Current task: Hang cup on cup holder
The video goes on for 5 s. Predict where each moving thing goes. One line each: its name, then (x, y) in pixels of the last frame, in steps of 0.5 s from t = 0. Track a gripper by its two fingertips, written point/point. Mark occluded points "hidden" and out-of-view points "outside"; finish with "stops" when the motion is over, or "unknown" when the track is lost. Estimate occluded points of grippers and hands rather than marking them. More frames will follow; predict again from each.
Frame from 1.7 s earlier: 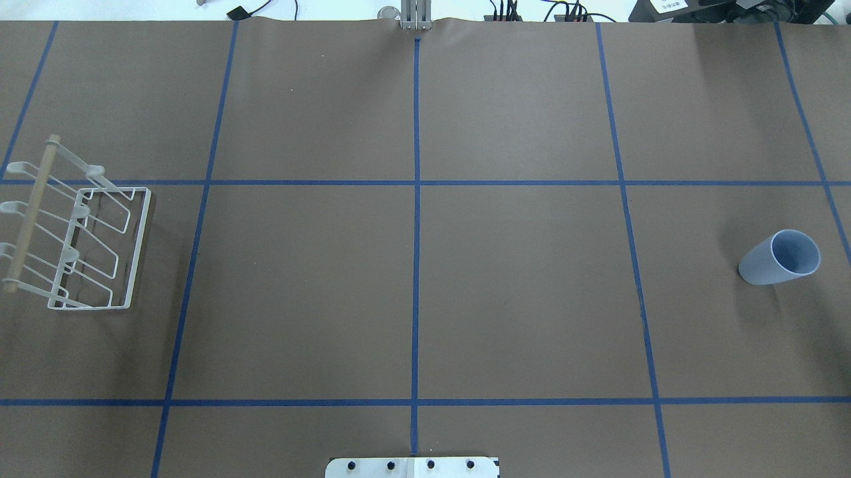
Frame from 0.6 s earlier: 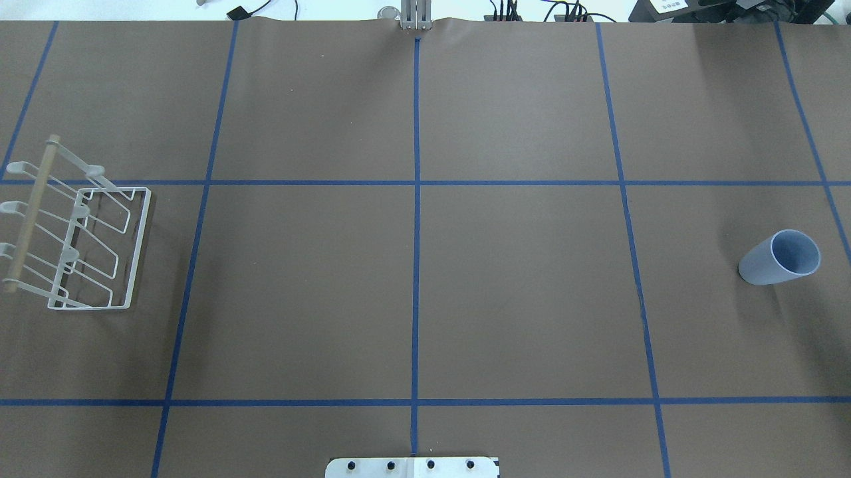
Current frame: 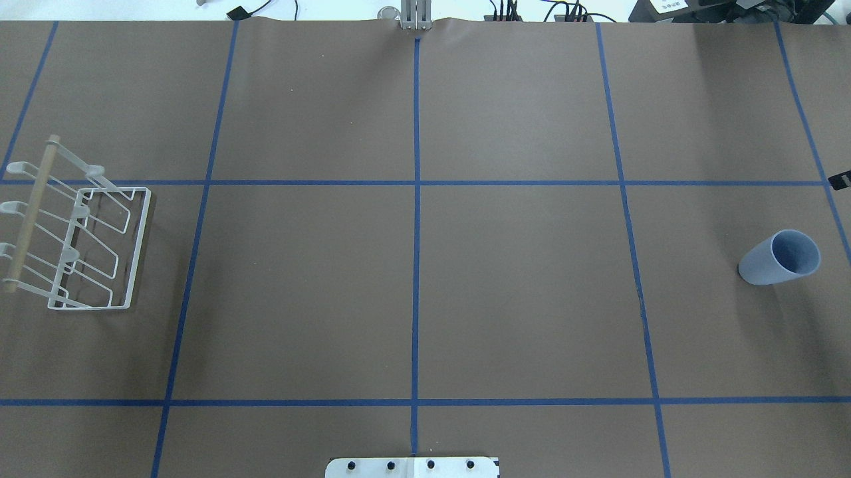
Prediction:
light blue cup: (779, 258) (779, 258) (779, 258) (773, 245) (758, 218) (737, 191) (690, 168) (642, 145) (556, 151) (484, 197) (408, 249)
robot's left gripper: outside outside outside outside outside outside outside (19, 116)/(40, 93) (138, 127)/(152, 81) (232, 172)/(235, 114) (266, 210)/(264, 147)
robot's right gripper: (835, 182)/outside (809, 218)/(846, 196) (795, 241)/(829, 217) (800, 240)/(806, 236) (794, 219)/(796, 217) (754, 164)/(756, 163) (713, 136)/(714, 136) (662, 136)/(663, 135) (598, 145)/(598, 145) (508, 206)/(508, 205) (435, 265)/(435, 264)

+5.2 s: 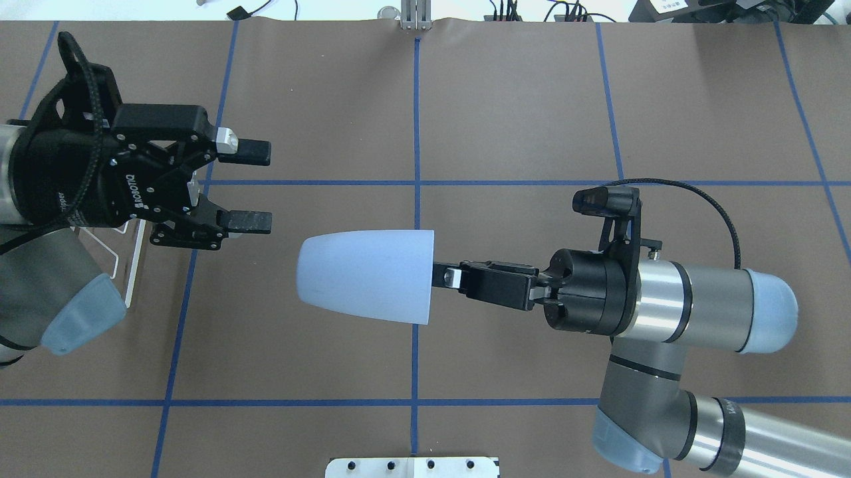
light blue cup: (368, 275) (350, 262) (335, 247) (335, 242) (332, 243) (329, 244) (287, 208) (241, 168) (180, 132) (115, 109) (67, 122)
robot's left gripper: (276, 225)/(275, 165) (286, 248)/(288, 189) (292, 261)/(294, 204) (297, 258)/(296, 210) (297, 258)/(294, 217) (290, 256)/(289, 216) (260, 227)/(260, 196) (205, 174)/(217, 149) (135, 121)/(154, 102) (72, 108)/(98, 99) (19, 113)/(56, 115)
robot's right gripper: (410, 271)/(410, 270) (398, 254)/(398, 254) (386, 248)/(386, 248) (386, 242)/(386, 242) (393, 237)/(395, 236) (436, 230)/(440, 230) (484, 171)/(506, 181) (562, 134)/(596, 145) (653, 143)/(696, 142) (744, 154)/(793, 140) (816, 157)/outside

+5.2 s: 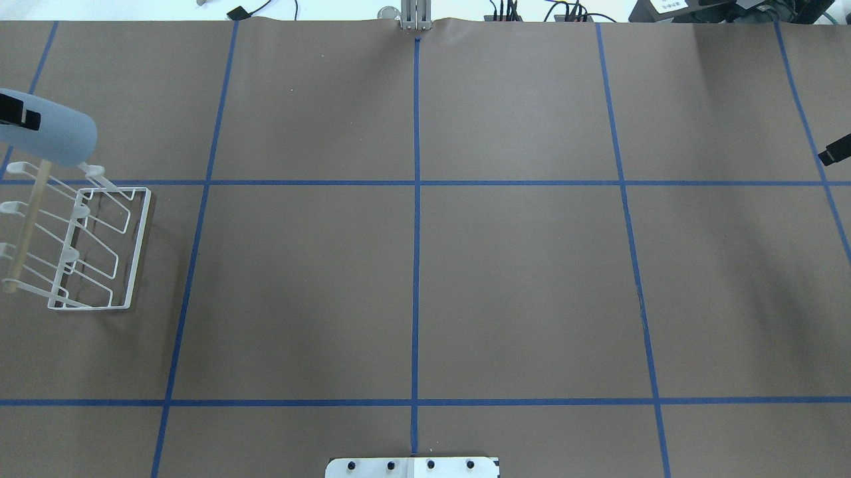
light blue cup: (44, 129) (52, 143) (72, 151) (84, 155) (97, 163) (110, 173) (115, 178) stops
robot's left gripper: outside/(38, 121) (7, 132)/(54, 140) (33, 140)/(78, 148) (38, 137)/(83, 146) (66, 147)/(108, 156) (76, 157)/(117, 166) (81, 157)/(121, 165) (71, 148)/(128, 160) outside/(38, 118) outside outside
robot's right gripper: (823, 159)/outside (825, 163)/outside (826, 164)/outside (826, 164)/outside (826, 164)/outside (826, 164)/outside (825, 164)/outside (829, 164)/outside outside outside outside

